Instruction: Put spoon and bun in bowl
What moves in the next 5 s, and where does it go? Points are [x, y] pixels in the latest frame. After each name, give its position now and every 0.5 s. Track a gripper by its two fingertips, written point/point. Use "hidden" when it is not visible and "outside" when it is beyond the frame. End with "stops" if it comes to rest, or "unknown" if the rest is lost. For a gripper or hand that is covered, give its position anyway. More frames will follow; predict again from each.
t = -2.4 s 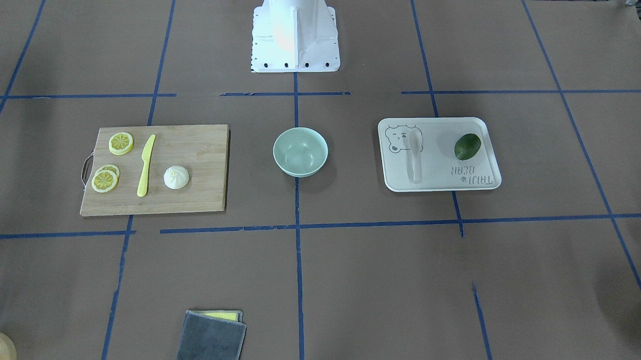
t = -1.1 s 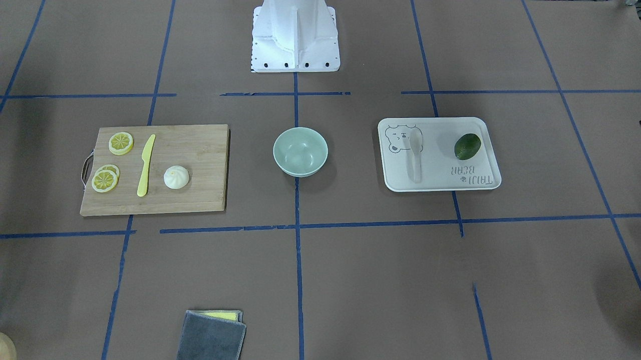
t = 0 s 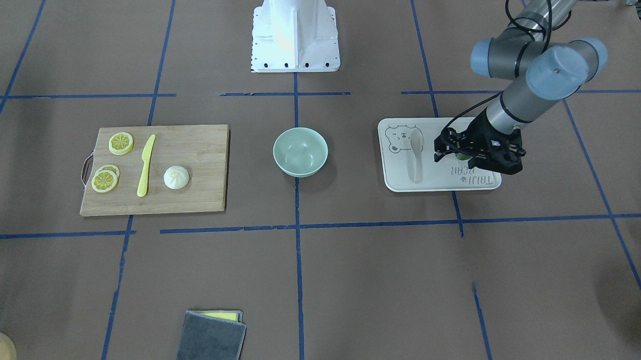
white spoon: [415, 155] [415, 155] [415, 155] [415, 155] [400, 155] [378, 155] [339, 160] [313, 163] stops
robot's left gripper: [461, 166]/[429, 160] [439, 169]/[410, 165] [429, 165]/[405, 161] [424, 165]/[407, 162] [416, 163]/[410, 162] [378, 160]/[371, 159] [330, 165]/[324, 166] [317, 165]/[311, 167] [334, 150]/[310, 154] [377, 150]/[341, 149] [390, 155]/[353, 153]
robot's right gripper: outside outside outside outside outside outside outside outside [39, 134]/outside [126, 166]/[88, 168] [189, 170]/[152, 171]

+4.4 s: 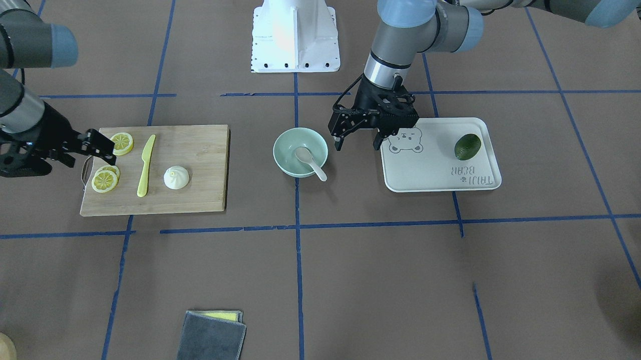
white round bun: [176, 177] [176, 177] [176, 177] [176, 177] [176, 177] [176, 179] [198, 175] [247, 159] [277, 152] [297, 149] [294, 153]
robot's left gripper: [374, 149]/[338, 149] [389, 155]/[352, 153] [390, 155]/[354, 154] [390, 155]/[354, 153] [391, 156]/[354, 154] [391, 156]/[355, 154] [399, 150]/[362, 148] [427, 148]/[389, 144] [433, 150]/[394, 145] stops
robot's right gripper: [115, 163]/[76, 165] [186, 170]/[149, 171] [191, 174]/[155, 175] [191, 177]/[155, 177] [192, 176]/[159, 176] [184, 178]/[171, 178] [205, 175]/[191, 176] [259, 158]/[245, 159] [298, 152]/[283, 152] [309, 147]/[291, 148] [314, 142]/[281, 144]

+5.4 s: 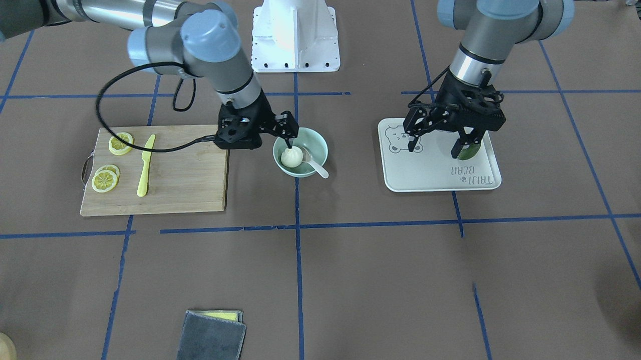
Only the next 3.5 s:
robot's left gripper: [457, 157]/[417, 150] [545, 166]/[501, 154] outside/[611, 159] outside outside/[635, 139] outside outside/[640, 133] outside/[639, 130]
robot's right gripper: [282, 148]/[246, 149] [166, 174]/[127, 175] [5, 172]/outside outside outside outside outside outside

